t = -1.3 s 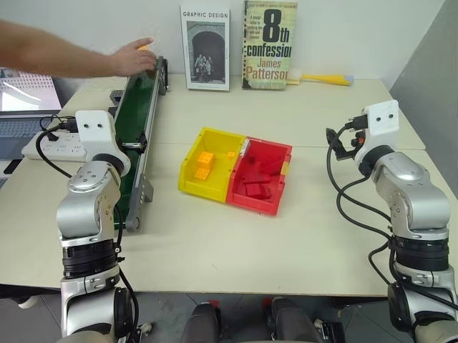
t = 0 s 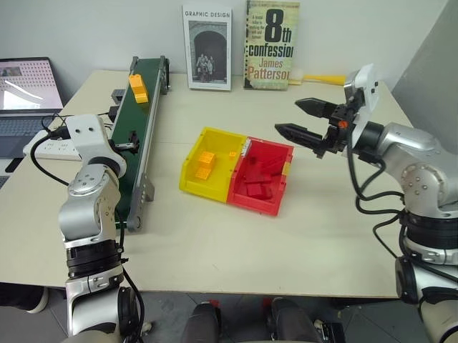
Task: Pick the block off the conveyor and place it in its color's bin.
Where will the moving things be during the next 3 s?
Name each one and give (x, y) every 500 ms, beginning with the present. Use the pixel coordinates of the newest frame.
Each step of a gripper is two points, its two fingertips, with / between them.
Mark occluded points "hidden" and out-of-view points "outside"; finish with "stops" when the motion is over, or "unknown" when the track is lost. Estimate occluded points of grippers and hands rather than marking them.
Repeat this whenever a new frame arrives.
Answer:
yellow-orange toy block: (139, 89) (134, 105) (129, 123) (122, 141) (148, 130) (191, 152) (211, 177)
left gripper: (100, 134)/(134, 132) (104, 135)/(136, 133) (108, 133)/(141, 131) (108, 135)/(130, 132) (151, 118)/(157, 137) (198, 124)/(206, 142) (190, 129)/(208, 147)
right gripper: (275, 126)/(295, 102) (262, 149)/(274, 119) (261, 149)/(273, 118) (262, 148)/(274, 117) (271, 152)/(285, 121) (274, 159)/(290, 126) (280, 165)/(295, 132)

